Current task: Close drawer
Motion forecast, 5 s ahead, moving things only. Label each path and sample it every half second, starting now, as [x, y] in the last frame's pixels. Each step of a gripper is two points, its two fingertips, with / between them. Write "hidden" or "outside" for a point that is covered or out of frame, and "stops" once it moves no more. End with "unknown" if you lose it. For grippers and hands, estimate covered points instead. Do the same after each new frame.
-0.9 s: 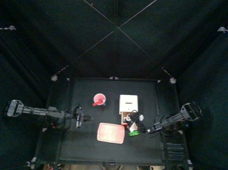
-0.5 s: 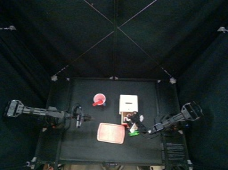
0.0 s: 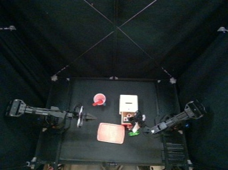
wooden drawer with red front: [128, 118] [128, 118] [128, 118] [128, 118] [128, 118] [128, 118] [128, 117] [128, 113] [128, 109] stops
robot's left gripper: [94, 119]/[94, 119] [107, 109]/[107, 109] [123, 100]/[123, 100] [130, 92]/[130, 93] stops
robot's right gripper: [127, 120]/[128, 119] [129, 128]/[129, 127] [131, 131]/[131, 130] [130, 133]/[131, 132] [130, 132]/[130, 131] [129, 129]/[129, 128] [128, 125]/[128, 124] [128, 120]/[128, 120] [128, 114]/[128, 114] stops

